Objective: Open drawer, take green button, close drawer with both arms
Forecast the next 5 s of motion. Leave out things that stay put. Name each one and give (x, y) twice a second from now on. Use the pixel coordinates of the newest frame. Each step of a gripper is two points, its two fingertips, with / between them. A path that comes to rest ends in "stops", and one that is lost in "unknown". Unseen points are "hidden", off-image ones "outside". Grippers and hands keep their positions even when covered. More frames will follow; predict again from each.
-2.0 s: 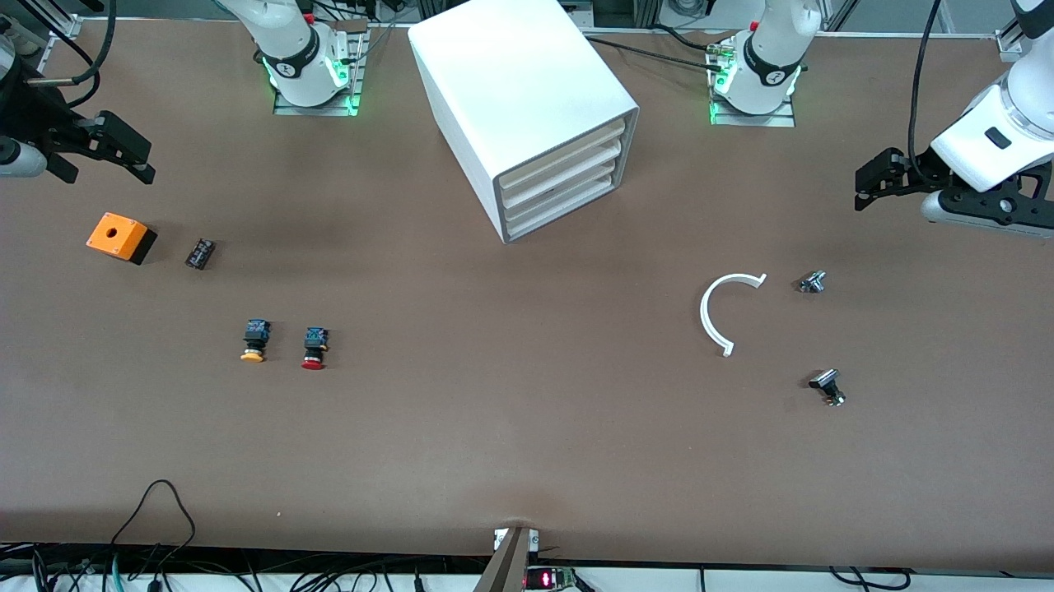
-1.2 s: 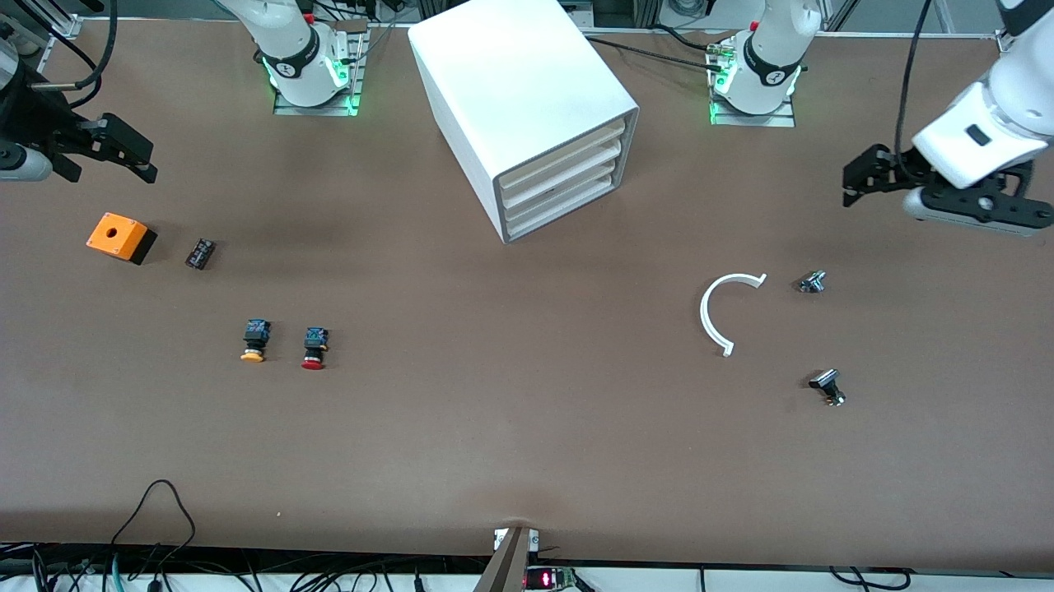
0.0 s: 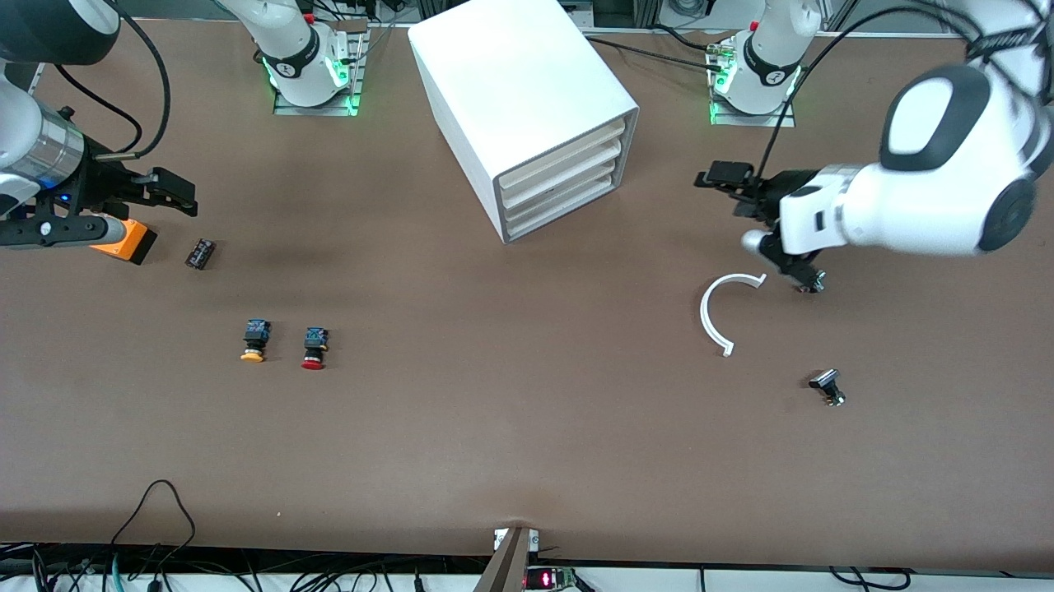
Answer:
white drawer: (535, 161) (535, 161) (535, 161) (535, 161) (535, 161) (535, 162) (537, 164) (554, 187) (577, 220) stops
green push button: hidden hidden hidden hidden hidden hidden (540, 199) (555, 222) (578, 256) stops
robot's left gripper: (699, 181)/(734, 208) (663, 217)/(679, 248) (631, 211)/(636, 239) (601, 197)/(604, 218) (586, 188)/(587, 201) (578, 178)/(579, 189) (574, 178)/(575, 181) (594, 212)/(594, 215) (621, 249)/(622, 252) (639, 254)/(645, 268) (704, 250)/(724, 268)
robot's right gripper: (129, 214)/(192, 211) (168, 235)/(227, 233) (244, 258)/(298, 267) (316, 258)/(363, 277) (363, 257)/(404, 283) (403, 259)/(439, 289) (445, 269)/(477, 305) (469, 279)/(499, 317) (510, 267)/(538, 306) (554, 247)/(584, 282) (568, 240)/(595, 274)

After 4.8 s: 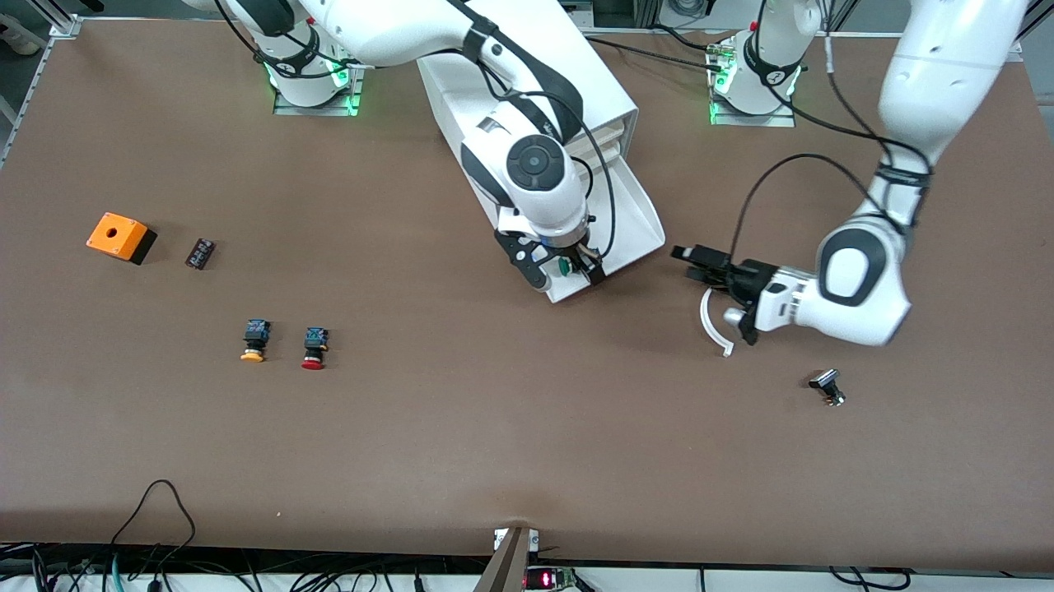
white drawer: (580, 224) (580, 224) (580, 224) (580, 224) (580, 224) (580, 224) (580, 224) (580, 224) (578, 221) (567, 206) (556, 191)
green push button: (580, 260) (580, 260) (578, 260) (553, 271) (487, 301) (412, 337) (378, 354) (355, 357) (364, 353) stops
robot's left gripper: (672, 252)/(684, 271) (724, 257)/(755, 274) (781, 257)/(827, 275) (792, 273)/(845, 291) (774, 305)/(828, 312) (741, 299)/(790, 294) (684, 300)/(726, 283) (640, 288)/(679, 270) (625, 286)/(663, 268) (610, 273)/(649, 258) (592, 251)/(631, 238)
robot's right gripper: (563, 242)/(591, 276) (569, 242)/(595, 275) (578, 252)/(590, 268) (566, 257)/(579, 272) (486, 279)/(505, 290) (405, 323)/(426, 325) (366, 350)/(386, 347) (351, 349)/(370, 346) (351, 352)/(378, 348) (320, 353)/(365, 346) (259, 334)/(309, 329)

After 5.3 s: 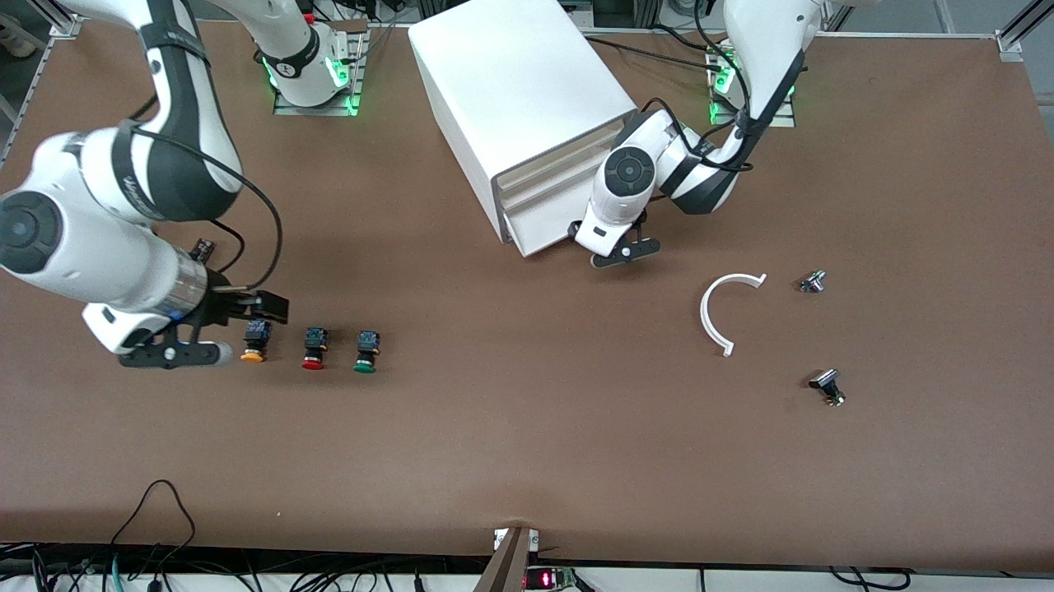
white drawer: (550, 183) (543, 173) (537, 164) stops
robot's left gripper: (582, 237)/(622, 226) (569, 218)/(608, 204) (568, 212)/(607, 198) (564, 206)/(602, 193) (563, 208)/(602, 195) (590, 237)/(633, 226) (660, 262)/(713, 258) (746, 262)/(805, 268) (843, 232)/(907, 242) (860, 227)/(924, 234) (856, 215)/(921, 223)
robot's right gripper: (225, 319)/(280, 318) (159, 281)/(217, 283) (137, 222)/(199, 226) (118, 194)/(183, 198) (119, 192)/(184, 196) (114, 196)/(179, 198) (113, 195)/(179, 196) stops

